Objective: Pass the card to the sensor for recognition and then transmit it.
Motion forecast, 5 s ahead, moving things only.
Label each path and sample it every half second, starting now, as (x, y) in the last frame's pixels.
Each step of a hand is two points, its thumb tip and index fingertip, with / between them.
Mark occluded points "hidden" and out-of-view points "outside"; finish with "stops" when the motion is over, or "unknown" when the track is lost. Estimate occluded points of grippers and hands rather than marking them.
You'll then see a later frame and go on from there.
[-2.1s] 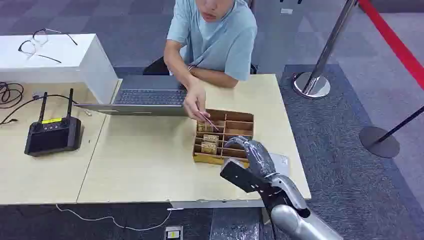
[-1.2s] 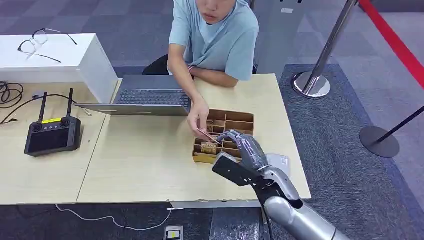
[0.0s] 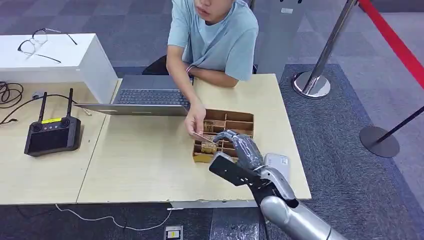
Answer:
yellow printed card: (204, 138) (201, 136) (198, 138) (197, 141) (199, 147) (203, 145) (208, 145) (219, 142) (231, 139) (247, 138) (265, 141)
robot hand: (218, 152)/(213, 141) (214, 151)/(208, 138) (211, 151)/(205, 139) (209, 148)/(207, 143) (210, 149)/(209, 144) (215, 147)/(213, 143) (220, 147)/(219, 143) (231, 144)/(229, 140) (242, 141)/(241, 137) (258, 141)/(257, 137) (274, 145)/(274, 141)
human hand on the left: (199, 133)/(197, 138) (196, 132)/(193, 137) (194, 133)/(191, 138) (193, 138)/(190, 144) (193, 142)/(187, 147) (204, 137)/(193, 145) (209, 136)/(199, 147) (204, 65)/(204, 80) (163, 46)/(160, 55) (175, 59)/(170, 64) (171, 57)/(166, 61)

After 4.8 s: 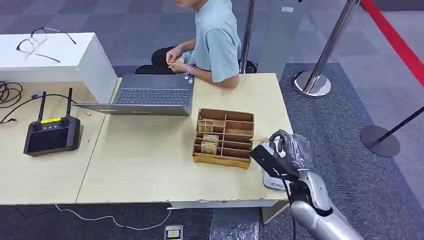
yellow printed card: (261, 139) (272, 145) (276, 152) (278, 160) (277, 163) (277, 165) (276, 166) (275, 169) (274, 174) (273, 173) (272, 166)
robot hand: (270, 143)/(270, 139) (281, 149)/(280, 145) (284, 156)/(284, 152) (286, 163)/(285, 159) (286, 168)/(286, 164) (287, 170)/(286, 166) (287, 171)/(286, 167) (286, 172)/(287, 168) (285, 174)/(286, 170) (285, 173)/(285, 169) (284, 164)/(285, 160)
human hand on the left: (173, 59)/(168, 64) (168, 53)/(163, 55) (164, 51)/(158, 51) (170, 52)/(164, 53) (172, 53)/(166, 54) (167, 50)/(162, 50) (164, 49)/(159, 49) (169, 53)/(162, 50) (165, 47)/(159, 45) (164, 45)/(158, 43) (166, 49)/(161, 48)

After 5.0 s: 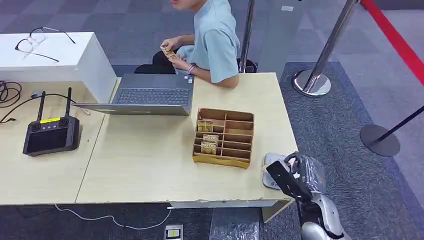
yellow printed card: (272, 166) (268, 154) (265, 139) (260, 126) (256, 114) (250, 106) (245, 104) (240, 103) (239, 101) (237, 97) (227, 103)
robot hand: (284, 164)/(285, 160) (280, 151)/(282, 147) (277, 136)/(279, 132) (272, 121)/(275, 117) (268, 108)/(271, 103) (262, 99)/(265, 92) (256, 96)/(258, 89) (251, 95)/(253, 89) (249, 93)/(251, 86) (246, 90)/(248, 83) (237, 96)/(239, 89)
human hand on the left: (166, 49)/(161, 48) (169, 50)/(164, 50) (175, 53)/(167, 52) (169, 47)/(162, 45) (168, 45)/(161, 44) (172, 50)/(165, 49) (171, 49)/(164, 49) (171, 53)/(164, 57) (181, 46)/(171, 60) (217, 93)/(206, 121) (224, 102)/(223, 113)

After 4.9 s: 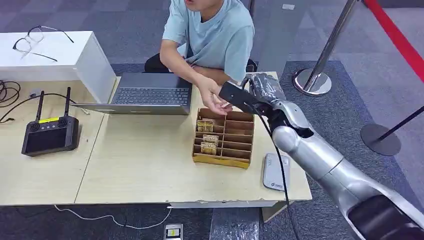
yellow printed card: (230, 103) (217, 106) (190, 77) (162, 48) (163, 51) (166, 52) (166, 53) (168, 54) (173, 56) (176, 57) (170, 53)
robot hand: (239, 95)/(241, 88) (226, 100)/(231, 91) (214, 106)/(221, 89) (202, 112)/(211, 86) (199, 119)/(209, 94) (200, 126)/(214, 111) (200, 133)/(213, 122) (200, 139)/(212, 131) (201, 144)/(210, 137) (201, 144)/(209, 138) (201, 146)/(209, 141)
human hand on the left: (226, 101)/(225, 113) (214, 103)/(213, 114) (185, 74)/(184, 82) (157, 44)/(155, 50) (159, 47)/(155, 48) (161, 49)/(156, 49) (161, 50)/(156, 51) (162, 52)/(157, 54) (167, 55)/(161, 58) (171, 56)/(164, 59) (167, 51)/(160, 53)

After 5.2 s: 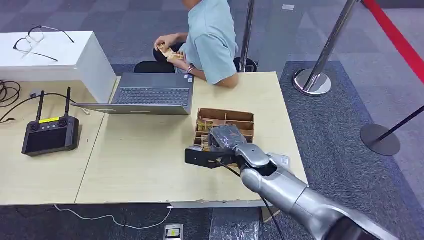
robot hand: (201, 147)/(209, 143) (200, 147)/(207, 141) (198, 148)/(204, 139) (197, 148)/(202, 138) (198, 148)/(203, 139) (199, 146)/(205, 138) (201, 141)/(209, 132) (203, 138)/(212, 128) (202, 141)/(210, 132) stops
human hand on the left: (163, 47)/(156, 48) (163, 47)/(157, 48) (163, 48)/(157, 48) (163, 48)/(158, 49) (167, 51)/(161, 55) (169, 51)/(163, 55) (167, 46)/(160, 48) (168, 44)/(160, 46) (171, 50)/(163, 54) (165, 49)/(158, 53) (164, 51)/(158, 54)

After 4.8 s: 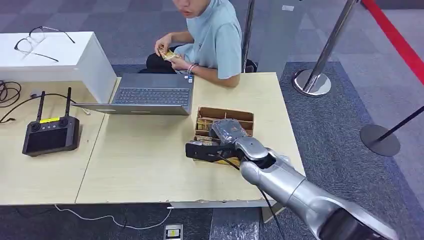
yellow printed card: (166, 54) (166, 55) (166, 56) (167, 53) (169, 49) (170, 47) (170, 49) (170, 51) stops
robot hand: (202, 142)/(210, 135) (202, 143)/(210, 137) (202, 144)/(210, 139) (203, 145)/(211, 140) (204, 146)/(211, 142) (204, 147)/(211, 142) (200, 145)/(206, 136) (196, 143)/(200, 130) (194, 145)/(199, 132) (194, 146)/(200, 134) (197, 146)/(202, 135)
human hand on the left: (164, 50)/(158, 54) (164, 51)/(158, 54) (164, 52)/(158, 55) (165, 49)/(159, 51) (167, 45)/(161, 47) (167, 42)/(162, 43) (167, 43)/(161, 44) (166, 44)/(161, 46) (167, 46)/(162, 48) stops

